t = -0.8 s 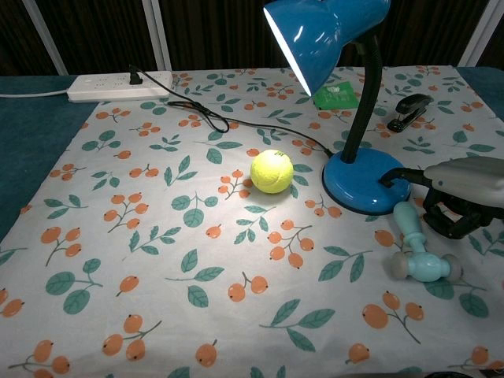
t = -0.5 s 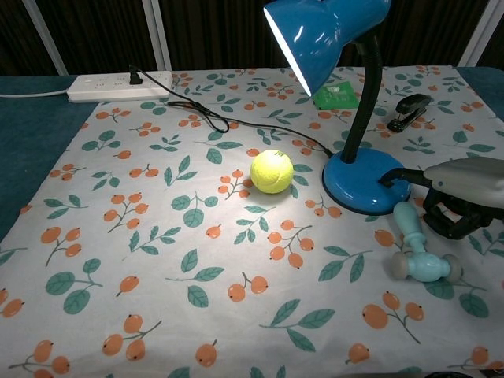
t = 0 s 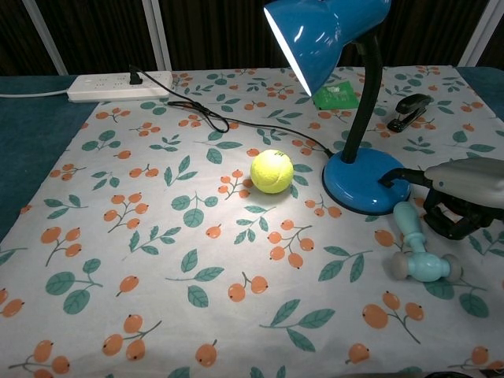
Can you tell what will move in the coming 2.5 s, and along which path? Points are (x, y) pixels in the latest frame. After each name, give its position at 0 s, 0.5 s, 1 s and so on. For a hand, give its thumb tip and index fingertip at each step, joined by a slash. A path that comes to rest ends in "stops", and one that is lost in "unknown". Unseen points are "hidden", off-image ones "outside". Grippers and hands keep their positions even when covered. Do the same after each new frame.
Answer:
five-fingered robot hand: (426, 217)/(380, 181) (425, 217)/(380, 181) (424, 217)/(381, 181) (442, 185)/(404, 131) (457, 158)/(422, 91) outside

